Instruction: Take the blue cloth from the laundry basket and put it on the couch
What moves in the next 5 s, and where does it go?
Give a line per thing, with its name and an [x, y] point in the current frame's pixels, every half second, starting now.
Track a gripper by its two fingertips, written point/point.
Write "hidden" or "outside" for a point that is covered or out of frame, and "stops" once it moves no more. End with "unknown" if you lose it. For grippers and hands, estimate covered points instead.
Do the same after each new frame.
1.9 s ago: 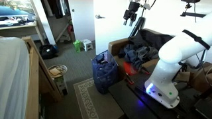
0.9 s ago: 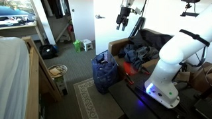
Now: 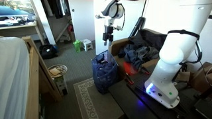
gripper: [110, 46]/[106, 45] [107, 50]/[103, 51] [108, 50]/[103, 52] [109, 50]/[103, 52] [109, 55]/[103, 57] [109, 61]/[103, 62] [110, 63]/[104, 65] [110, 63]/[104, 64] [110, 63]/[104, 65] [110, 65]/[104, 67] [110, 66]/[106, 67]

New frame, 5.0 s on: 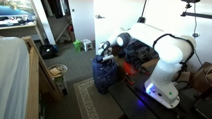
blue cloth: [105, 69] [105, 68] [105, 67] [105, 65] [104, 63] [105, 63] [104, 63] [105, 62] [106, 59] [107, 56] [109, 53]
gripper: [110, 66]/[106, 67] [108, 66]/[107, 66] [105, 63]/[105, 63] [105, 59]/[105, 59] [105, 55]/[104, 56] [105, 56]/[105, 56] [104, 56]/[104, 57] [102, 56]/[102, 56] [106, 50]/[105, 50] [110, 44]/[109, 44] [114, 40]/[113, 40]

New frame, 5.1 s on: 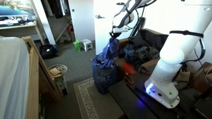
blue cloth: [110, 53] [114, 51] [115, 51] [116, 48] [124, 35] [138, 30] [147, 34] [148, 40] [146, 46] [145, 49] [144, 49]
gripper: [114, 40]/[114, 40] [120, 37]/[119, 37] [120, 37]/[119, 37] [121, 34]/[120, 34] [128, 18]/[127, 18] [141, 15]/[141, 14] [153, 18]/[152, 18] [154, 27]/[154, 26] [148, 38]/[147, 37] [145, 44]/[144, 43] [143, 39]/[140, 36]

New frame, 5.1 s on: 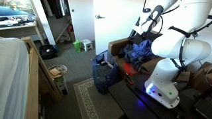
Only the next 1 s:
gripper: [143, 37]/[139, 34] [136, 34]/[130, 30] [130, 33]/[123, 31]

